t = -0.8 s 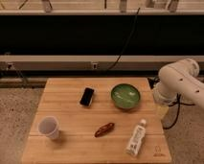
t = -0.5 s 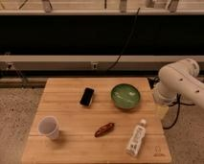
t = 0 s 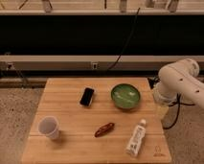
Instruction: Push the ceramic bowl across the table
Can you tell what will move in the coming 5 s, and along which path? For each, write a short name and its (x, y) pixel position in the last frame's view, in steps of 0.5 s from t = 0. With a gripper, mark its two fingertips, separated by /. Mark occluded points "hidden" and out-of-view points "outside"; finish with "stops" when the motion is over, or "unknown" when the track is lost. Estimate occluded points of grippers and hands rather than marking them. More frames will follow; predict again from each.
robot's right gripper: (158, 118)/(152, 95) (158, 118)/(152, 95) (156, 118)/(149, 95) (151, 117)/(145, 96) (146, 118)/(140, 97) (143, 118)/(137, 98) (141, 118)/(135, 98) (139, 116)/(133, 98) (137, 115)/(131, 97) (136, 114)/(129, 96) (135, 113)/(128, 95)

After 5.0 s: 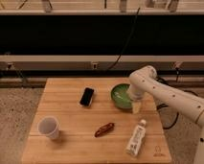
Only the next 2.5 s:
green ceramic bowl: (126, 96) (126, 96) (125, 96) (124, 93) (123, 91) (117, 91)
robot's right gripper: (135, 113)/(128, 95) (134, 112)/(127, 95) (133, 111)/(127, 95) (131, 105)/(129, 100) (127, 103)/(126, 101) (122, 103)/(122, 102)

